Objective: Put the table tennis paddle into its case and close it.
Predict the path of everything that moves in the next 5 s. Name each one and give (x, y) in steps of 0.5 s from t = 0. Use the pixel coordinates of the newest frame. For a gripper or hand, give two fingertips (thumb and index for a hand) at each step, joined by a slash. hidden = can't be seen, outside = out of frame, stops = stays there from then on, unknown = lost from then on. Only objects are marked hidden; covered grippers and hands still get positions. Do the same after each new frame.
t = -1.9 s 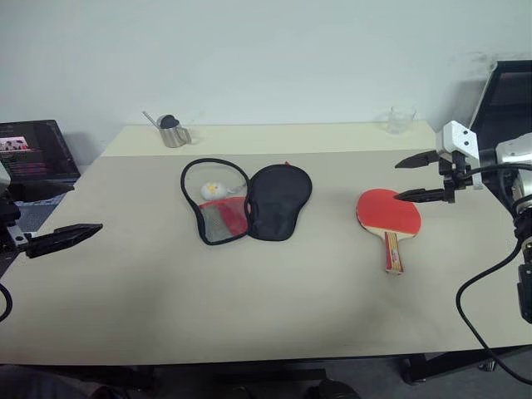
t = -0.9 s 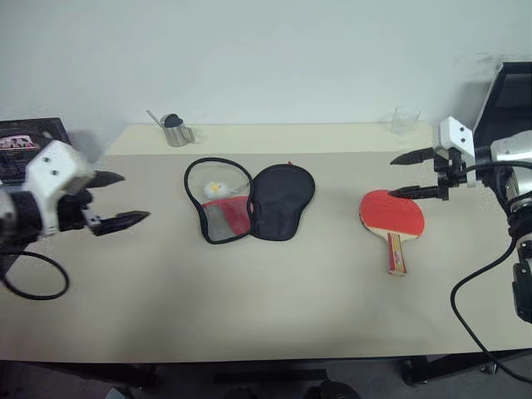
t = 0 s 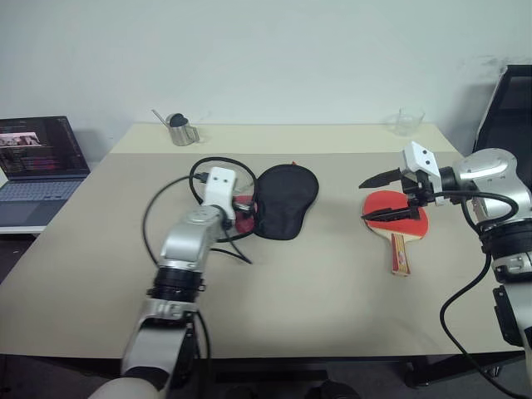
red table tennis paddle: (396, 224) (398, 225) (401, 227) (407, 229) (408, 229) (407, 229) (406, 229) (406, 229) (407, 229) stops
red and black paddle case: (254, 199) (259, 199) (265, 199) (282, 199) (299, 197) (306, 195) (297, 197) (285, 199) (293, 201) (298, 199) (301, 199)
white duck keychain charm: (222, 190) (225, 190) (229, 190) (237, 190) (248, 187) (257, 184) (259, 184) stops
left gripper: (236, 199)/(258, 209) (245, 208)/(268, 221) (252, 217)/(278, 230) (268, 223)/(295, 234) (288, 224)/(314, 233) (295, 222)/(321, 229) (291, 215)/(316, 223) (286, 210)/(312, 219) (290, 214)/(316, 222) (295, 211)/(320, 219) (298, 209)/(323, 216)
right gripper: (358, 187)/(361, 217) (360, 187)/(362, 218) (361, 188)/(362, 219) (365, 191)/(365, 222) (370, 191)/(370, 222) (372, 192)/(372, 223) (369, 196)/(370, 229) (367, 199)/(369, 232) (366, 203)/(368, 236) stops

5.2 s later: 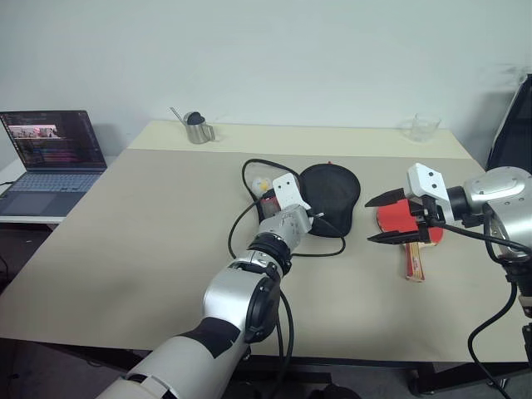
red table tennis paddle: (410, 230) (405, 228) (399, 226) (400, 226) (401, 225) (401, 225) (397, 225) (389, 212) (368, 182) (324, 169) (308, 173)
red and black paddle case: (302, 199) (297, 198) (293, 198) (293, 198) (293, 197) (294, 197) (293, 198) (291, 198) (288, 198) stops
white duck keychain charm: (262, 186) (257, 187) (253, 188) (254, 187) (254, 186) (255, 186) (254, 187) (252, 188) (248, 187) stops
left gripper: (299, 208)/(324, 214) (300, 199)/(322, 208) (302, 188)/(322, 198) (251, 192)/(268, 217) (216, 188)/(229, 219) (214, 188)/(226, 219) (213, 188)/(226, 219) (213, 187)/(225, 219) (210, 185)/(223, 217) (203, 186)/(217, 218) (193, 190)/(209, 222)
right gripper: (364, 205)/(367, 239) (370, 201)/(371, 234) (380, 196)/(378, 229) (402, 197)/(389, 224) (411, 200)/(394, 229) (406, 216)/(390, 240) (402, 234)/(388, 247) (400, 231)/(388, 235) (382, 202)/(369, 205) (336, 189)/(324, 193) (316, 193)/(304, 197)

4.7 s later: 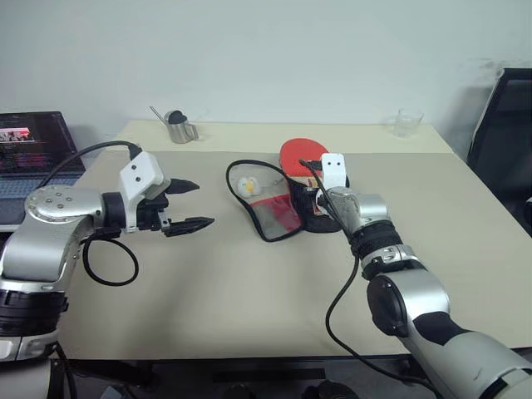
red table tennis paddle: (308, 168) (308, 176) (312, 182) (313, 186) (311, 188) (308, 188) (307, 189) (307, 189) (310, 188) stops
left gripper: (199, 187)/(214, 219) (189, 191)/(206, 224) (186, 195)/(203, 228) (185, 197)/(201, 230) (184, 197)/(201, 230) (183, 197)/(201, 230) (183, 196)/(201, 229) (181, 196)/(199, 229) stops
right gripper: (318, 189)/(306, 192) (314, 196)/(303, 199) (316, 200)/(304, 204) (316, 203)/(304, 207) (314, 205)/(302, 208) (311, 206)/(299, 209) (311, 206)/(298, 210) (312, 206)/(299, 210) (315, 204)/(303, 206) stops

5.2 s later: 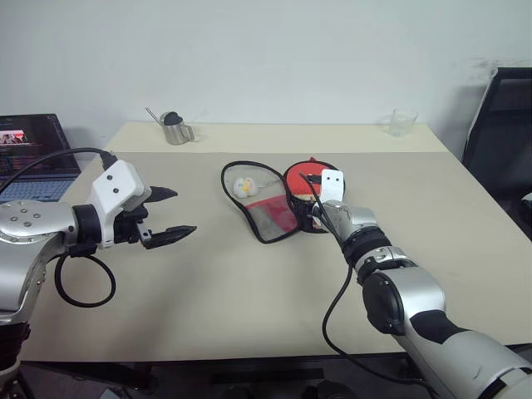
red table tennis paddle: (312, 190) (313, 190) (317, 190) (319, 190) (317, 190) (314, 190) (316, 190) (318, 191) (315, 192) (312, 193) (310, 216)
red and black paddle case: (283, 198) (285, 198) (289, 198) (297, 197) (309, 194) (315, 193) (316, 194) (318, 195) (315, 196) (313, 197) (311, 220)
left gripper: (178, 195)/(197, 228) (166, 180)/(191, 210) (210, 201)/(228, 218) (248, 200)/(264, 211) (269, 189)/(285, 201) (267, 180)/(285, 195) (228, 203)/(245, 229) (203, 218)/(221, 251) (196, 219)/(215, 252) (189, 219)/(209, 253) (190, 221)/(207, 255)
right gripper: (318, 203)/(305, 206) (320, 175)/(302, 183) (341, 166)/(324, 168) (363, 155)/(347, 155) (392, 143)/(376, 144) (392, 145)/(374, 153) (356, 183)/(346, 191) (332, 208)/(327, 218) (328, 208)/(324, 216) (324, 207)/(321, 214) (323, 236)/(320, 244)

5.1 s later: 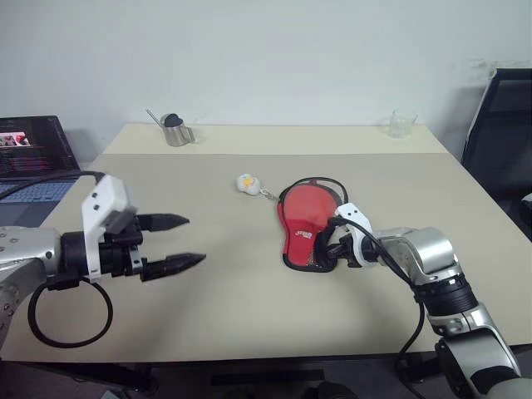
red table tennis paddle: (309, 220) (309, 238) (312, 255) (313, 268) (312, 273) (312, 278) (308, 279) stops
red and black paddle case: (311, 224) (312, 244) (314, 262) (315, 276) (314, 282) (313, 288) (311, 288) stops
white duck keychain charm: (249, 185) (258, 190) (265, 199) (270, 207) (270, 211) (271, 214) (267, 214) stops
left gripper: (190, 221)/(206, 256) (214, 267)/(215, 308) (214, 273)/(213, 314) (214, 273)/(213, 314) (213, 273)/(213, 312) (213, 272)/(214, 311) (205, 256)/(211, 291) (186, 229)/(202, 259) (179, 213)/(202, 237) (213, 210)/(236, 225) (251, 213)/(272, 225)
right gripper: (323, 242)/(320, 250) (325, 269)/(322, 278) (328, 290)/(326, 299) (332, 303)/(329, 315) (335, 303)/(331, 323) (339, 303)/(332, 330) (355, 237)/(343, 262) (311, 208)/(293, 231) (299, 232)/(279, 250) (299, 235)/(280, 256) (296, 238)/(277, 261)

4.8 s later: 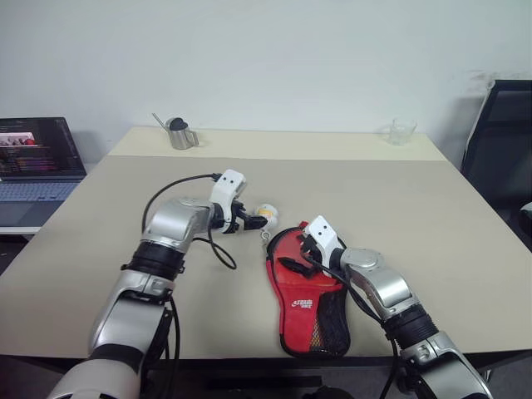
white duck keychain charm: (266, 217) (265, 217) (265, 217) (278, 207) (290, 196) (309, 201) hidden hidden hidden (325, 213) (324, 212)
left gripper: (247, 210)/(268, 221) (258, 218)/(278, 231) (264, 219)/(274, 226) (275, 209)/(283, 216) (286, 199)/(292, 205) (304, 204)/(309, 209) (322, 215)/(327, 220) (328, 220)/(333, 225) (318, 209)/(336, 230) (307, 193)/(326, 212) (279, 187)/(293, 210)
right gripper: (297, 237)/(278, 259) (294, 239)/(275, 263) (295, 241)/(275, 264) (293, 244)/(274, 268) (292, 246)/(274, 272) (294, 249)/(275, 277) (295, 252)/(276, 279) (295, 252)/(277, 279) (292, 249)/(275, 276) (290, 246)/(274, 270) (310, 230)/(298, 254)
human hand: outside outside outside outside outside outside (2, 279)/(34, 249) (1, 280)/(53, 235) outside outside outside

